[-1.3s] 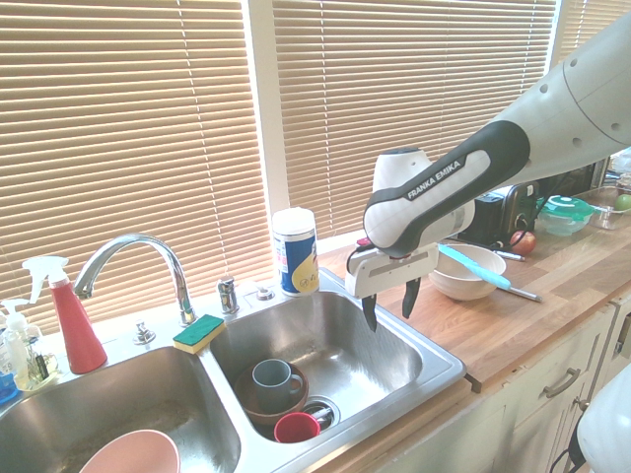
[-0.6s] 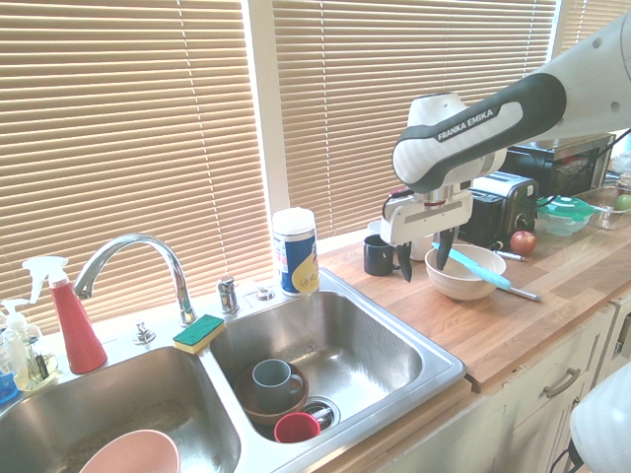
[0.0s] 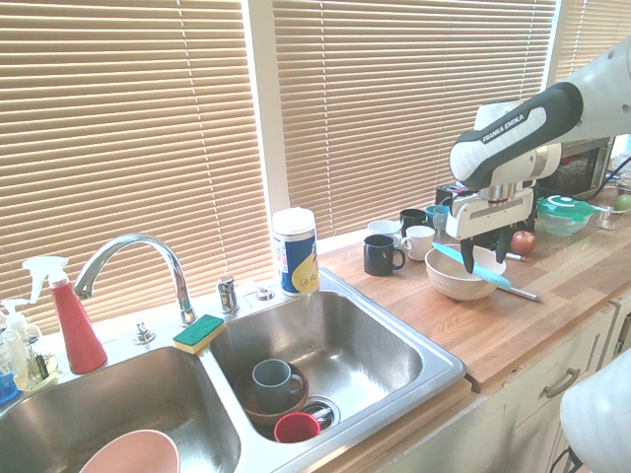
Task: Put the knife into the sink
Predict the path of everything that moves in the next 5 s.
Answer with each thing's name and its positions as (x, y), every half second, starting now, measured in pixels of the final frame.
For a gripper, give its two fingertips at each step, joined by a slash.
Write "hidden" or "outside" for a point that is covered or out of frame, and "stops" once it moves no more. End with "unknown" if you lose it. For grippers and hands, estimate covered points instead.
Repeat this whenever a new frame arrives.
light blue knife: (474, 267) (474, 267) (474, 267) (473, 267) (471, 267) (470, 258) (463, 236) (427, 239) (367, 284) (342, 335) (344, 358)
robot gripper with black fingers: (470, 273)/(500, 263) (465, 275)/(493, 266) (462, 277)/(487, 269) (466, 277)/(484, 270) (468, 276)/(479, 271) (468, 268)/(475, 264) (460, 246)/(464, 242) (424, 250)/(428, 246) (366, 297)/(370, 292) (338, 345)/(345, 339) (339, 367)/(347, 360)

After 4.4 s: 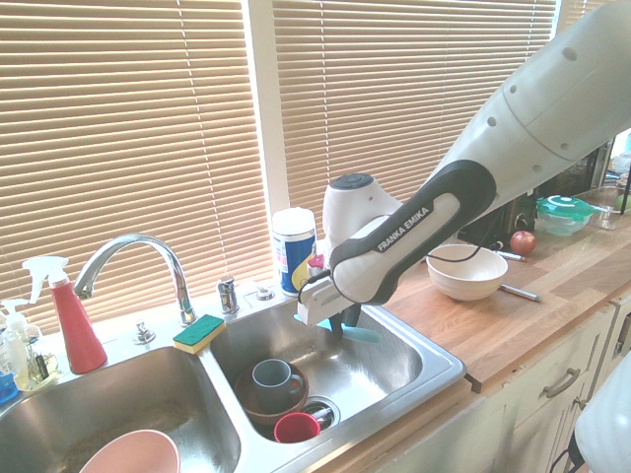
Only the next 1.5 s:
light blue knife: (341, 330) (343, 353) (346, 377) (347, 392)
robot gripper with black fingers: (338, 341)/(345, 335) (339, 362)/(347, 356) (339, 384)/(349, 376) (339, 398)/(350, 390)

